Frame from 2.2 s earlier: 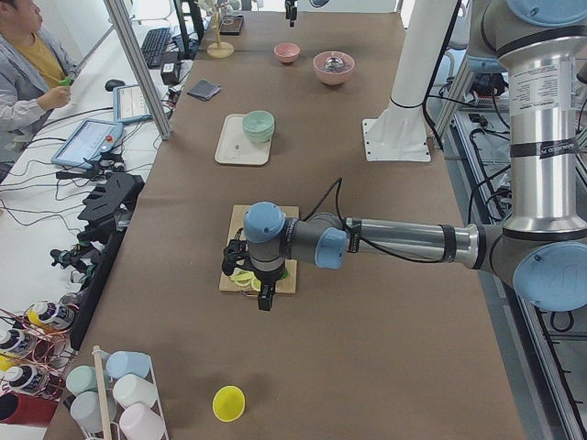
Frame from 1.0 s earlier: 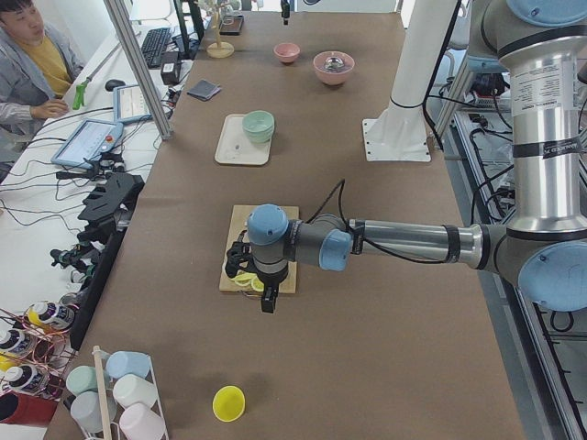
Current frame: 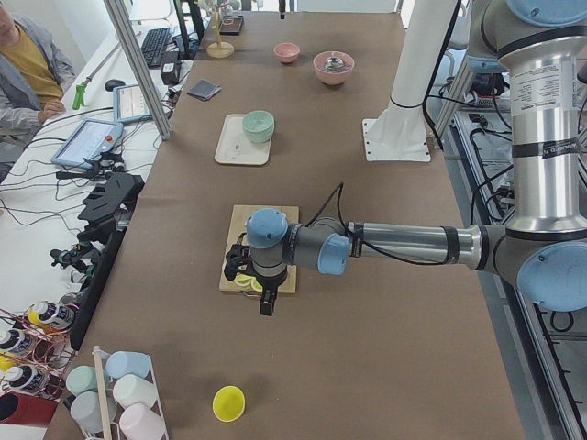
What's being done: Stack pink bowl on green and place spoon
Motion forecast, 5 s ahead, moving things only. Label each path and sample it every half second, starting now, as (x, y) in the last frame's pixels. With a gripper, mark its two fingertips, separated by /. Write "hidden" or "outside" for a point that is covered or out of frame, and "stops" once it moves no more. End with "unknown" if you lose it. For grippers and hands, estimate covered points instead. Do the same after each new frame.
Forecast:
small pink bowl: (287, 52) (287, 52) (287, 52) (287, 52) (287, 52) (287, 52) (285, 53) (284, 54) (275, 64) (260, 81) (252, 94)
robot's left gripper: (271, 309)/(277, 279) (269, 311)/(276, 281) (270, 315)/(276, 285) (270, 317)/(276, 287) (270, 316)/(276, 286) (269, 315)/(275, 285) (269, 315)/(275, 284) (269, 314)/(275, 284) (261, 295)/(264, 265) (247, 257)/(249, 231) (245, 236)/(245, 212)
robot's right gripper: (281, 16)/(279, 9) (282, 15)/(280, 7) (283, 18)/(281, 11) (284, 29)/(283, 21) (280, 39)/(279, 31) (279, 45)/(279, 38) (282, 46)/(282, 40) (284, 44)/(284, 43) (269, 46)/(269, 46) (258, 69)/(258, 69) (259, 93)/(260, 93)

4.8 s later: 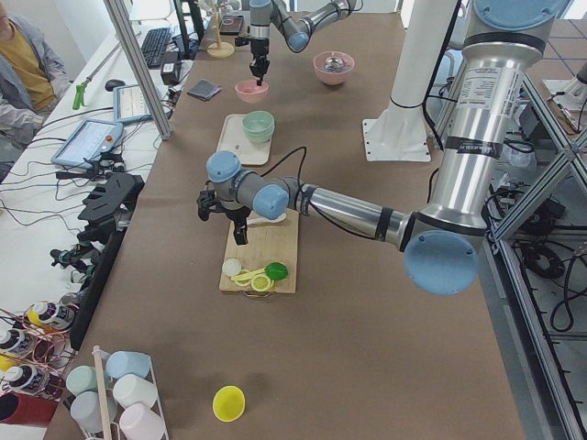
small pink bowl: (251, 91) (253, 99) (255, 108) (257, 116) stops
robot's left gripper: (245, 241)/(246, 217) (245, 233)/(245, 209) (252, 228)/(251, 205) (259, 228)/(257, 207) (259, 230)/(258, 213) (261, 224)/(261, 219) (261, 222)/(260, 215) (261, 223)/(260, 214) (263, 222)/(260, 212) stops
robot's right gripper: (258, 85)/(258, 85) (261, 100)/(262, 100) (261, 106)/(262, 105) (262, 108)/(263, 107) (258, 106)/(267, 102) (255, 100)/(265, 96) (254, 99)/(265, 94) (254, 98)/(265, 94) (256, 97)/(267, 93) (257, 96)/(268, 92) (253, 72)/(264, 69)

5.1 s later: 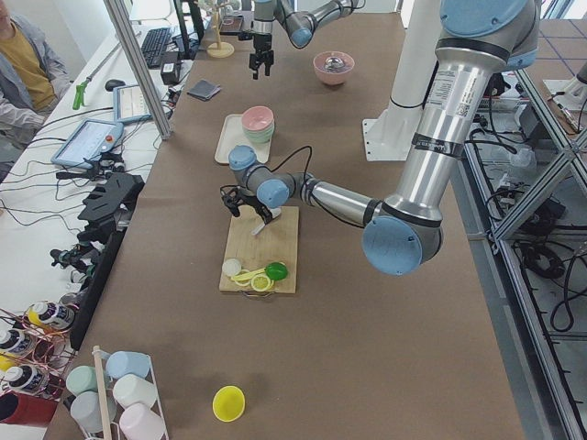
white spoon: (268, 219) (268, 219) (268, 218) (266, 209) (261, 176) (255, 142) (252, 126) (251, 124) hidden hidden hidden
robot's left gripper: (268, 223)/(260, 213) (270, 223)/(263, 214) (271, 222)/(265, 215) (270, 217)/(266, 212) (263, 183)/(260, 178) (253, 141)/(251, 135) (254, 122)/(252, 117) (253, 120)/(250, 109) (260, 143)/(257, 123) (275, 202)/(277, 179) (280, 269)/(288, 243)
robot's right gripper: (253, 69)/(264, 66) (251, 60)/(262, 58) (250, 59)/(261, 56) (250, 56)/(260, 54) (249, 43)/(259, 41) (262, 27)/(267, 24) (269, 26)/(273, 22) (270, 26)/(274, 22) (270, 25)/(274, 21) (274, 21)/(277, 16) (282, 21)/(282, 14)

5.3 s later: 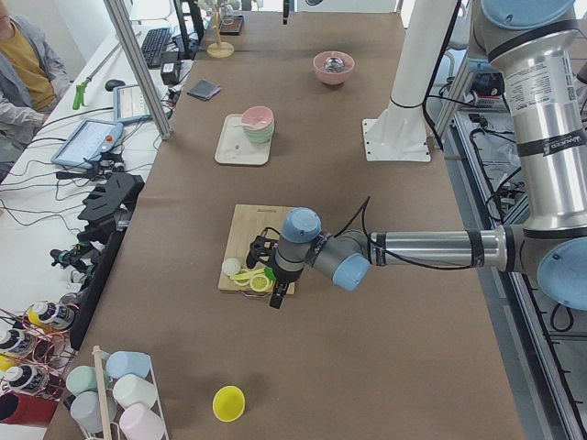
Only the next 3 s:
robot's left gripper: (275, 300)/(285, 273) (276, 305)/(284, 279) (281, 310)/(290, 281) (280, 312)/(286, 282) (276, 319)/(286, 289) (271, 312)/(282, 283) (270, 312)/(282, 283)

